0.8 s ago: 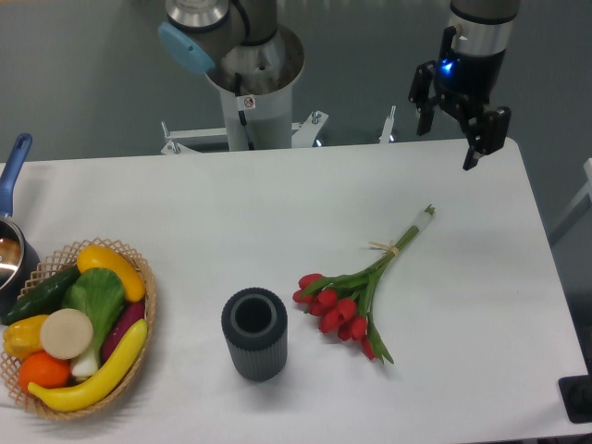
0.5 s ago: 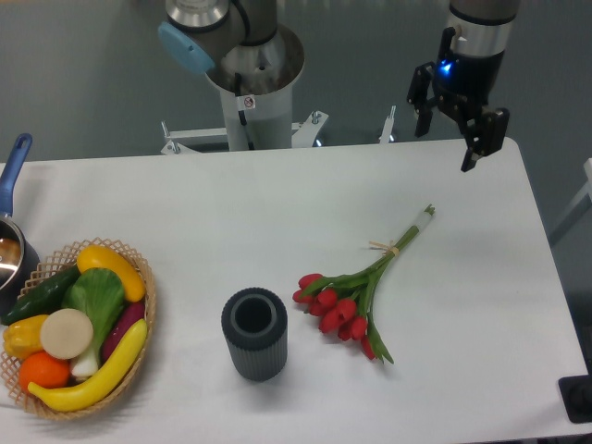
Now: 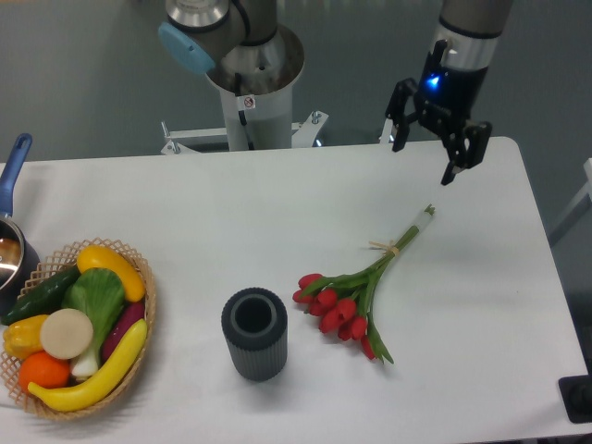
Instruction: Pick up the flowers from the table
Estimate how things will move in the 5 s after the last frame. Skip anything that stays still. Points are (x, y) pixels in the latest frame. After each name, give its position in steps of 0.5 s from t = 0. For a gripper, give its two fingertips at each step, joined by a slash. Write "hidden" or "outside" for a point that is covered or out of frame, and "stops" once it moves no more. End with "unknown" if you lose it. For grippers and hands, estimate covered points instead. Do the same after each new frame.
bouquet of red tulips: (359, 290) (359, 290) (359, 290) (359, 290) (359, 290) (359, 290) (359, 290) (354, 287) (366, 287) (359, 258) (345, 220)
gripper: (444, 180)/(398, 150) (409, 219)/(366, 187) (380, 277)/(341, 243) (379, 289)/(340, 257) (388, 288)/(350, 258) (387, 293)/(350, 263) (380, 298)/(344, 268) (368, 293)/(349, 277) (370, 288)/(358, 279) (395, 274)/(379, 264) (362, 249)/(340, 239)

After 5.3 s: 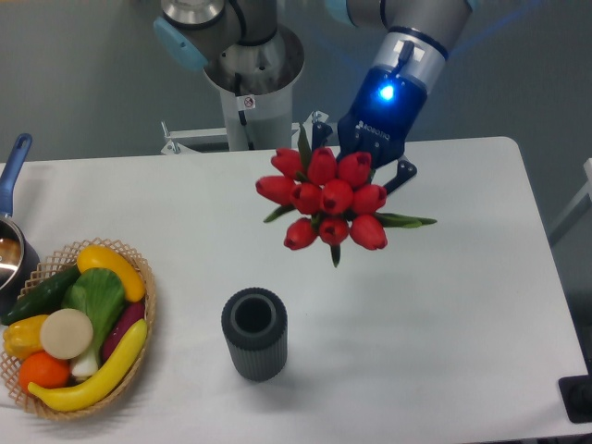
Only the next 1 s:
bouquet of red tulips: (337, 195) (328, 191) (319, 187)
gripper: (341, 221)/(317, 209) (326, 218)/(302, 205) (324, 219)/(301, 206)

